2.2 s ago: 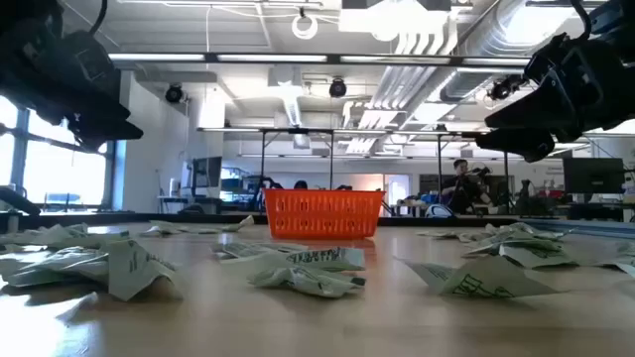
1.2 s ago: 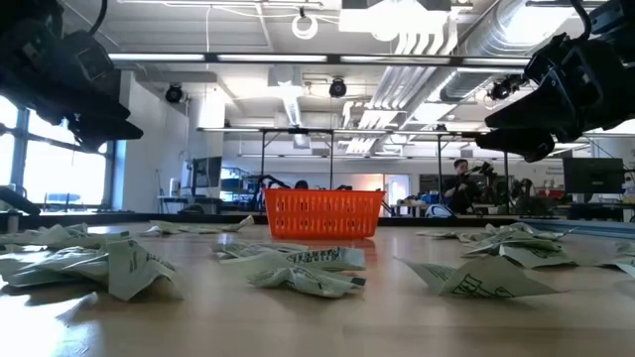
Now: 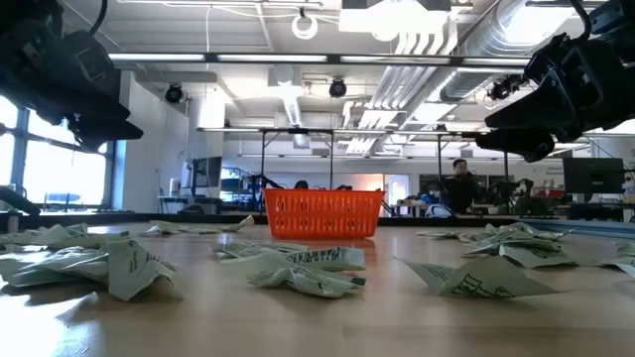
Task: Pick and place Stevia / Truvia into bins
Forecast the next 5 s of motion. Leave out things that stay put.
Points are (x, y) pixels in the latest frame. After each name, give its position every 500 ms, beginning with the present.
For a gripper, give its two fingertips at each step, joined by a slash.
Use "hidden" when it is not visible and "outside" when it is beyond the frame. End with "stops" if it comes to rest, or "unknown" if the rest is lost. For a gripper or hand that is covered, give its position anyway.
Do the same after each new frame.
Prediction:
robot's left gripper: (140, 136)/(127, 117) (140, 136)/(127, 117) (154, 114)/(151, 83) (159, 113)/(160, 81) (159, 112)/(163, 79) (159, 114)/(164, 81) stops
robot's right gripper: (485, 122)/(473, 141) (485, 122)/(474, 142) (485, 122)/(474, 141) (485, 122)/(473, 141) (478, 118)/(471, 137) (467, 104)/(480, 132) (481, 68)/(490, 102) (475, 61)/(481, 98) (473, 65)/(480, 102) (460, 86)/(467, 122) (454, 119)/(471, 149)

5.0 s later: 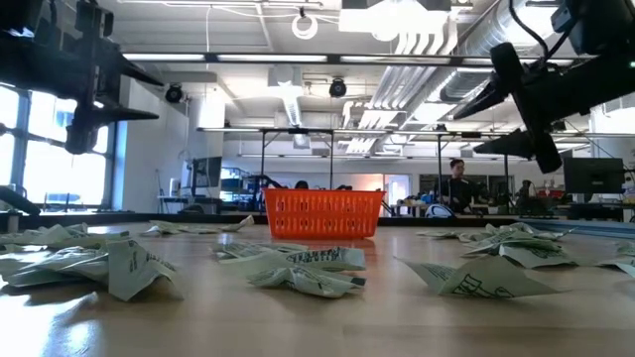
crumpled sweetener packet: (513, 230) (513, 230) (513, 230) (515, 231) (467, 206) (419, 181) (347, 164) (309, 183) hidden hidden hidden
robot's left gripper: (159, 117)/(165, 85) (159, 120)/(166, 89) (159, 120)/(166, 90) (158, 123)/(166, 92) (157, 126)/(165, 96) (157, 126)/(165, 96) (157, 127)/(165, 98) (153, 134)/(162, 104) (190, 121)/(199, 96) (240, 160)/(248, 155) (245, 194)/(244, 194)
robot's right gripper: (454, 119)/(471, 149) (492, 180)/(518, 183) (496, 220)/(514, 211) (520, 240)/(533, 233) (516, 238)/(521, 237) (441, 212)/(442, 212) (330, 153)/(330, 154) (312, 161)/(326, 174) (372, 133)/(384, 137) (406, 134)/(414, 134) (438, 143)/(449, 146)

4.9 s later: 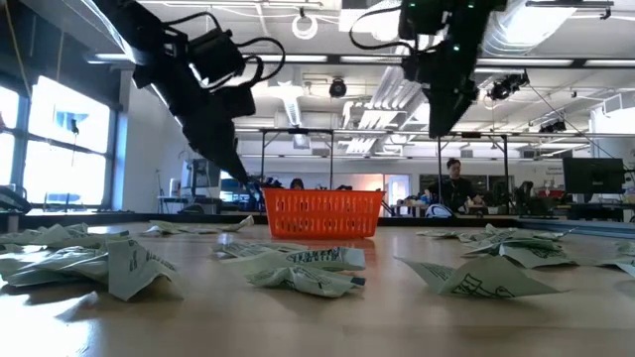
crumpled sweetener packet: (235, 225) (235, 225) (235, 225) (236, 225) (233, 224) (272, 172) (302, 133) hidden hidden hidden hidden
crumpled sweetener packet: (436, 233) (436, 233) (436, 233) (436, 233) (436, 233) (436, 233) (436, 233) (436, 233) (434, 232) (422, 223) (355, 138)
robot's left gripper: (247, 187)/(246, 186) (254, 203)/(254, 206) (248, 206)/(244, 209) (246, 227)/(243, 231) (237, 231)/(237, 232) (259, 177)/(259, 177) (303, 159)/(305, 151) (289, 159)/(291, 149) (256, 133)/(260, 126) (202, 130)/(203, 126) (153, 170)/(161, 168)
robot's right gripper: (433, 139)/(442, 140) (444, 157)/(457, 162) (437, 155)/(450, 159) (433, 153)/(447, 158) (433, 154)/(447, 158) (438, 156)/(450, 157) (471, 192)/(481, 197) (442, 202)/(447, 202) (432, 246)/(438, 241) (426, 236)/(427, 236) (344, 140)/(346, 145)

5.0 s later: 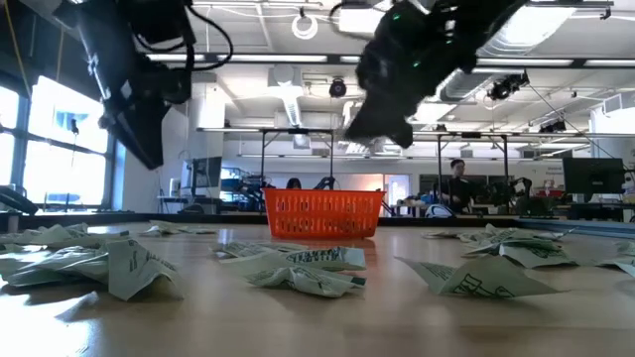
crumpled sweetener packet: (196, 230) (196, 230) (196, 230) (196, 230) (196, 230) (193, 230) (189, 229) (252, 170) (302, 123) hidden hidden
robot's left gripper: (153, 170)/(161, 168) (189, 175)/(190, 176) (203, 219)/(198, 223) (219, 190)/(220, 192) (220, 198)/(208, 207) (214, 223)/(204, 225) (194, 238)/(187, 240) (239, 188)/(239, 188) (315, 130)/(315, 130) (296, 170)/(299, 160) (256, 132)/(263, 124)
robot's right gripper: (344, 140)/(346, 145) (346, 149)/(355, 160) (393, 127)/(402, 131) (396, 131)/(406, 133) (397, 133)/(404, 135) (397, 133)/(404, 136) (400, 134)/(408, 138) (408, 134)/(416, 136) (447, 138)/(451, 137) (444, 188)/(441, 188) (438, 226)/(435, 220)

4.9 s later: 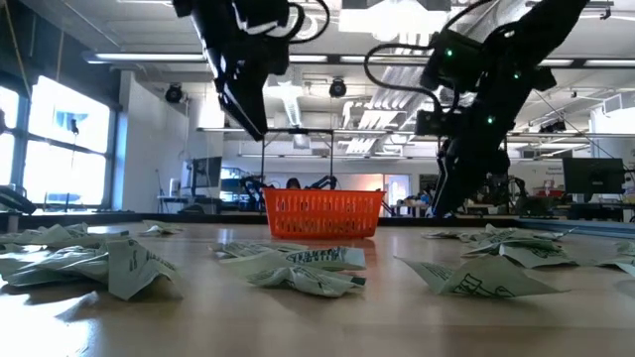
crumpled sweetener packet: (443, 235) (443, 235) (444, 232) (379, 150) hidden hidden hidden hidden hidden hidden hidden
robot's left gripper: (258, 138)/(264, 131) (251, 120)/(258, 111) (247, 121)/(254, 112) (222, 125)/(226, 118) (169, 123)/(179, 118) (134, 160)/(148, 158) (139, 198)/(158, 199) (160, 222)/(177, 224) (167, 231)/(174, 232) (267, 154)/(269, 153) (313, 180)/(322, 168)
robot's right gripper: (435, 218)/(433, 212) (436, 247)/(436, 241) (444, 249)/(446, 248) (362, 151)/(363, 151) (333, 166)/(334, 169) (337, 160)/(345, 172) (367, 145)/(379, 153) (376, 149)/(387, 156) (379, 152)/(391, 158) (400, 164)/(409, 165) (482, 228)/(483, 222)

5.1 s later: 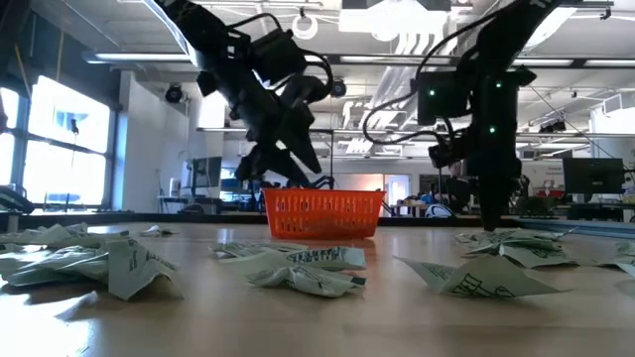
crumpled sweetener packet: (156, 232) (156, 232) (156, 232) (156, 232) (156, 232) (156, 232) (156, 232) (156, 232) (190, 218) (246, 195) (303, 172)
crumpled sweetener packet: (476, 238) (476, 238) (476, 238) (468, 235) (433, 228) (416, 238) stops
crumpled sweetener packet: (498, 234) (497, 233) (499, 234) (495, 228) (432, 194) (342, 170) hidden hidden hidden hidden hidden
crumpled sweetener packet: (543, 235) (543, 235) (545, 235) (553, 234) stops
robot's left gripper: (308, 186)/(320, 172) (289, 126)/(300, 108) (274, 132)/(286, 117) (265, 139)/(277, 125) (255, 144)/(267, 132) (244, 149)/(255, 138) (193, 162)/(203, 155) (148, 197)/(166, 197) (141, 236)/(161, 236) (238, 180)/(241, 179) (320, 173)/(325, 168)
robot's right gripper: (486, 231)/(487, 226) (505, 216)/(495, 210) (497, 243)/(480, 235) (520, 249)/(518, 249) (397, 155)/(397, 155) (337, 158)/(338, 161) (391, 140)/(396, 144) (445, 167)/(458, 170) (439, 179)/(452, 183) (449, 164)/(463, 166) (534, 168)/(537, 167)

